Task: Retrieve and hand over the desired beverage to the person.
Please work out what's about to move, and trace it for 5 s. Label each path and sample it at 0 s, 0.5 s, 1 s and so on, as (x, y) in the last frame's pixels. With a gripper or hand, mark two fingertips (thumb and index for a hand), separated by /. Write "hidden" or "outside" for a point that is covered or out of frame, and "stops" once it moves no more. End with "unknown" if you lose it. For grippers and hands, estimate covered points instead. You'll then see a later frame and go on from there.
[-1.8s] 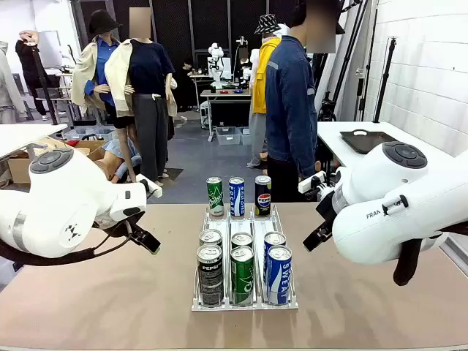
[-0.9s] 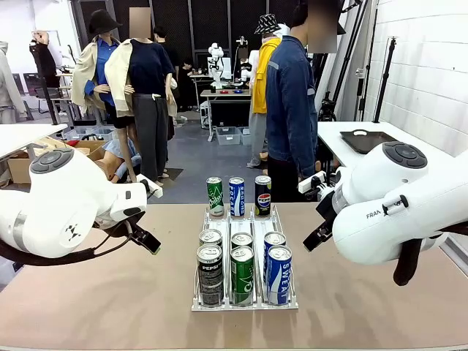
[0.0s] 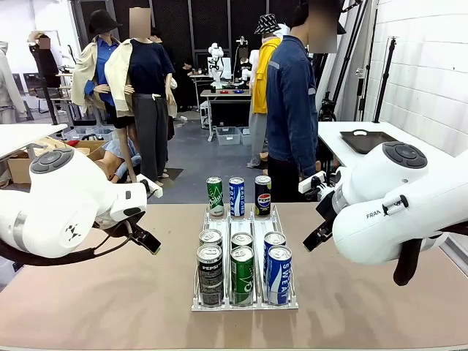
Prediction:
black serving tray: (371, 143) (371, 143) (371, 143) (370, 143) (356, 137) (342, 132) (328, 127) (284, 137) (253, 148) (243, 155) (236, 159)
hand on the left: (316, 188)/(311, 197) (317, 186)/(311, 196) (339, 162)/(338, 171) outside outside outside (306, 115)/(306, 135) (254, 124)/(246, 143) (214, 133)/(203, 151) (203, 141)/(192, 158) (199, 146)/(188, 163)
hand on the right: outside outside outside outside outside outside (345, 105)/(347, 117) (315, 120)/(319, 132) (292, 132)/(297, 146) (284, 139)/(288, 155) (280, 144)/(284, 159)
robot's left gripper: (156, 251)/(133, 237) (155, 240)/(133, 229) (130, 205)/(113, 198) (103, 178)/(92, 181) (76, 161)/(72, 175) (56, 161)/(54, 179) (48, 168)/(47, 187) stops
robot's right gripper: (330, 231)/(307, 247) (336, 223)/(313, 238) (349, 194)/(325, 201) (367, 173)/(351, 168) (400, 168)/(399, 155) (424, 183)/(429, 167) (432, 187)/(440, 169) stops

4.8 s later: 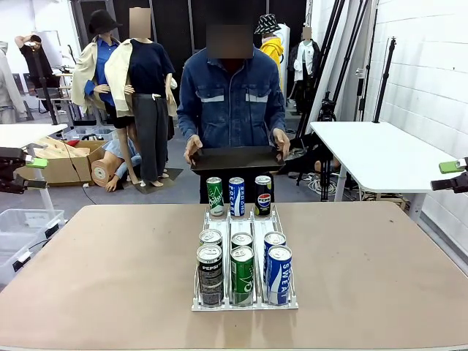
black serving tray: (237, 159) (235, 161) (235, 163) (238, 170) (240, 176) stops
blue Pocari Sweat can: (237, 197) (237, 197) (237, 197) (237, 197) (237, 197) (237, 189) (237, 169) (237, 149) (237, 135) stops
hand on the left: (200, 146)/(189, 162) (198, 148)/(187, 164) (198, 151)/(186, 167) (208, 155)/(195, 170) (230, 172)/(214, 184) (248, 185)/(228, 197) (247, 167)/(229, 178) (247, 148)/(230, 159) (247, 134)/(232, 142) stops
hand on the right: (280, 143)/(284, 158) (279, 146)/(284, 160) (279, 152)/(283, 165) (281, 161)/(283, 172) (282, 169)/(286, 177) (284, 170)/(288, 178) stops

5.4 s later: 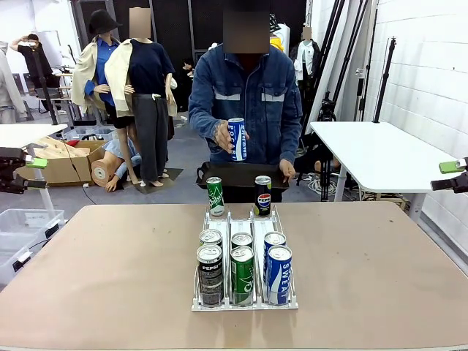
blue Pocari Sweat can: (237, 140) (238, 167) (239, 189) (240, 197) stops
hand on the left: (248, 137)/(233, 146) (247, 166)/(232, 175) (248, 185)/(232, 194) (237, 185)/(222, 194) (197, 167)/(190, 177) (195, 167)/(187, 178) (196, 165)/(187, 176) (198, 164)/(190, 175) stops
robot's right gripper: (432, 186)/(440, 169) (432, 186)/(440, 169) (432, 186)/(440, 169) (432, 186)/(440, 169) (432, 186)/(440, 169) (432, 186)/(440, 169) (432, 186)/(440, 169) (428, 187)/(436, 169) (388, 201)/(388, 187) (348, 206)/(335, 196) (328, 215)/(306, 211)

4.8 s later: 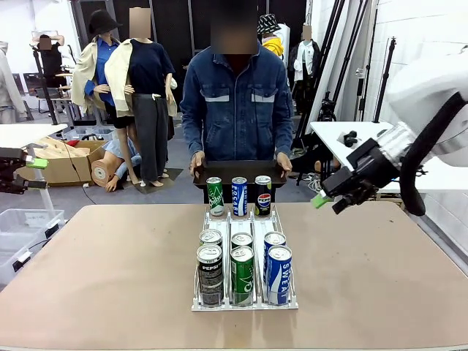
robot's right gripper: (333, 212)/(313, 206) (320, 215)/(296, 214) (303, 229)/(276, 234) (297, 236)/(268, 247) (296, 240)/(267, 255) (293, 240)/(265, 255) (299, 245)/(270, 259) (299, 250)/(270, 263) (298, 255)/(270, 268) (297, 259)/(270, 273) (295, 260)/(268, 274)

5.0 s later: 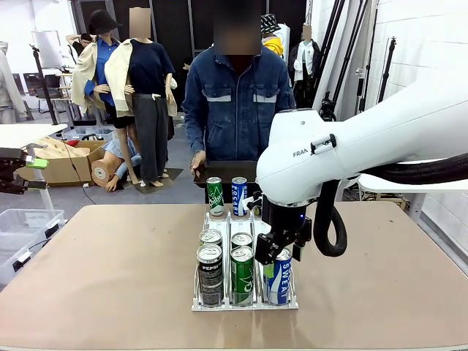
blue Pocari Sweat can: (279, 276) (278, 276) (277, 275) (277, 275) (278, 270) (279, 261) (278, 248) (270, 226) (288, 200) (345, 164) (373, 162)
blue Pocari Sweat can: (274, 260) (274, 260) (274, 260) (274, 260) (275, 263) (276, 269) (278, 275) stops
robot's right gripper: (295, 260)/(268, 274) (290, 265)/(270, 276) (289, 266)/(274, 274) (289, 266)/(274, 274) (289, 266)/(274, 274) (292, 253)/(276, 263) (290, 235)/(274, 245) (283, 213)/(265, 224) (303, 187)/(285, 196) (358, 153)/(341, 159) (400, 146)/(385, 150)

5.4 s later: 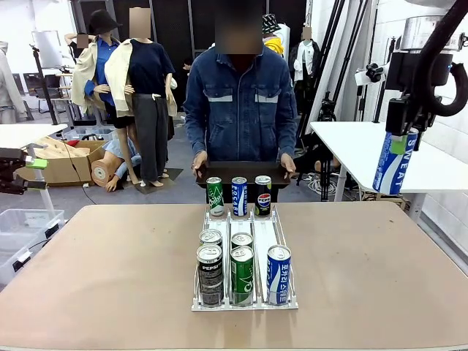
black serving tray: (243, 174) (242, 169) (242, 163) (243, 159) (245, 161) (245, 178) (245, 194) (245, 200) (246, 203) (245, 204) (246, 207)
blue Pocari Sweat can: (395, 161) (395, 161) (394, 161) (394, 161) (394, 161) (394, 161) (394, 161) (393, 162) (356, 154) (317, 154) (291, 164)
hand on the left: (197, 166)/(195, 175) (197, 160)/(193, 170) (197, 155)/(191, 165) (197, 149)/(189, 160) (194, 151)/(183, 161) (186, 165)/(174, 177) (180, 179)/(167, 192) (178, 186)/(165, 200) (178, 189)/(165, 201) (177, 189)/(165, 202) (177, 192)/(165, 205)
hand on the right: (290, 168)/(292, 175) (288, 161)/(292, 170) (287, 155)/(292, 165) (290, 147)/(296, 160) (297, 144)/(308, 162) (304, 156)/(319, 177) (308, 169)/(324, 191) (308, 173)/(325, 196) (309, 175)/(327, 198) (310, 176)/(326, 200) (311, 178)/(327, 204)
robot's right gripper: (411, 150)/(397, 154) (410, 150)/(396, 154) (410, 150)/(396, 154) (410, 150)/(396, 154) (410, 150)/(396, 154) (410, 150)/(396, 154) (410, 150)/(396, 154) (409, 151)/(395, 154) (370, 143)/(357, 147) (328, 143)/(315, 147) (303, 154)/(290, 158)

